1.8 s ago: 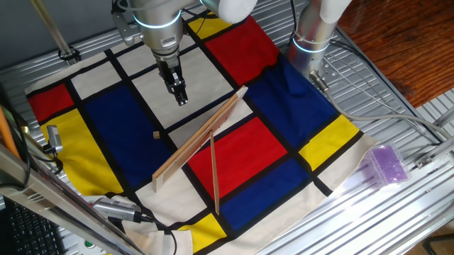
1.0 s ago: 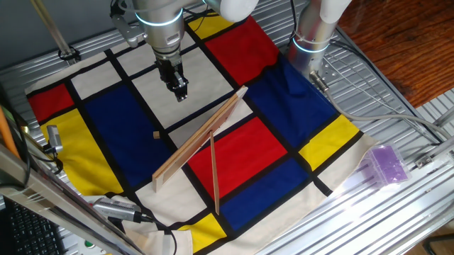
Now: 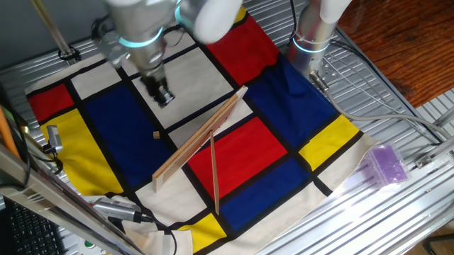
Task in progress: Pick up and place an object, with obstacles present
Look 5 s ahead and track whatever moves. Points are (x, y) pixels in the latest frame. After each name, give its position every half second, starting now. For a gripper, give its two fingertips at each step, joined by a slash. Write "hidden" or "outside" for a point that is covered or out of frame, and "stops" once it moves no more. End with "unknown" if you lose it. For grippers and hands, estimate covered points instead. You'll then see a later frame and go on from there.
gripper: (163, 104)/(163, 104) (153, 122)/(153, 122) (155, 127)/(151, 124) (157, 128)/(148, 122) (156, 128)/(148, 122) (157, 127)/(148, 121) (157, 128)/(148, 122) (157, 128)/(148, 122) (147, 117)/(138, 111) (137, 108)/(126, 104) (140, 116)/(129, 112)

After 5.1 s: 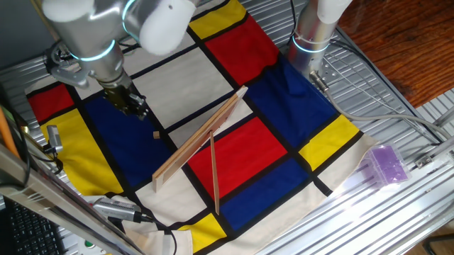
small wooden cube: (156, 135) (156, 135) (156, 135) (156, 135) (156, 135) (156, 135) (156, 135) (156, 135) (155, 135) (150, 134) (135, 131)
gripper: (141, 117)/(130, 114) (145, 124)/(135, 121) (146, 123)/(135, 121) (146, 123)/(135, 121) (153, 130)/(142, 128) (156, 134)/(145, 132) (159, 133)/(148, 131) (161, 133)/(150, 132) (159, 134)/(152, 133) (154, 133)/(149, 132) (137, 129)/(131, 127)

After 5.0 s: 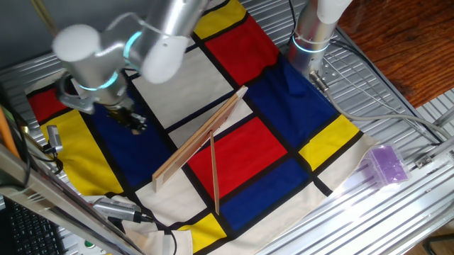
small wooden cube: (135, 131) (134, 125) (144, 122) (150, 121) (151, 120) (150, 122) (150, 122) (150, 121) (158, 119) (170, 115) (182, 111)
gripper: (137, 129)/(131, 127) (135, 124)/(129, 122) (147, 121)/(142, 118) (155, 121)/(149, 117) (155, 120)/(150, 117) (154, 121)/(149, 118) (154, 121)/(149, 117) (155, 121)/(149, 117) (155, 120)/(149, 117) (165, 113)/(159, 109) (188, 112)/(182, 108)

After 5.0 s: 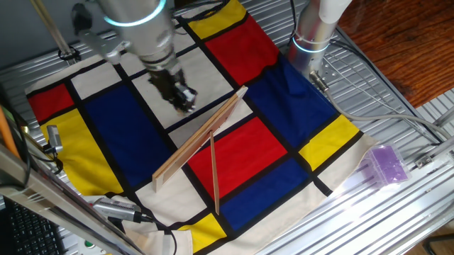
small wooden cube: (182, 111) (206, 127) (207, 136) (208, 145) (209, 153) (209, 152) (213, 158) (219, 174) (225, 186) (227, 190) (227, 189)
gripper: (188, 112)/(182, 108) (207, 130)/(201, 125) (213, 150)/(207, 144) (213, 151)/(207, 146) (213, 151)/(207, 147) (213, 151)/(206, 147) (214, 152)/(207, 148) (222, 175)/(215, 170) (228, 186)/(222, 181) (230, 190)/(224, 185) (230, 189)/(224, 184)

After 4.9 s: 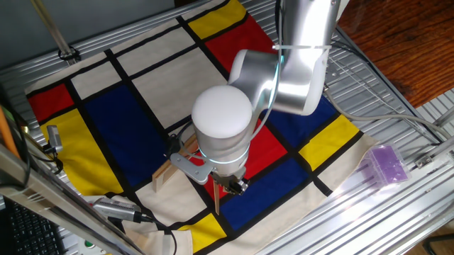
small wooden cube: (227, 189) (227, 189) (227, 189) (231, 191) (234, 193) (235, 196) (235, 197) (234, 199) stops
gripper: (231, 188)/(224, 184) (231, 188)/(224, 184) (231, 188)/(224, 185) (231, 187)/(225, 184) (239, 191)/(232, 188) (240, 196)/(234, 193) (239, 197)/(233, 194) (239, 197)/(233, 194) (242, 199)/(231, 193) (241, 187)/(240, 187) (236, 171)/(236, 171)

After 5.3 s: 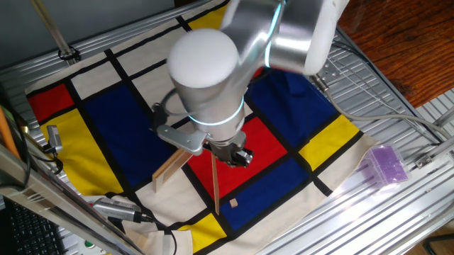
gripper: (231, 163)/(231, 163) (223, 156)/(223, 156) (214, 152)/(214, 152) (216, 155)/(216, 155) (216, 155)/(216, 155) (215, 154)/(215, 154) (207, 143)/(207, 143) (180, 121)/(180, 121) (168, 119)/(168, 119) (164, 123)/(164, 123) (163, 124)/(163, 124)

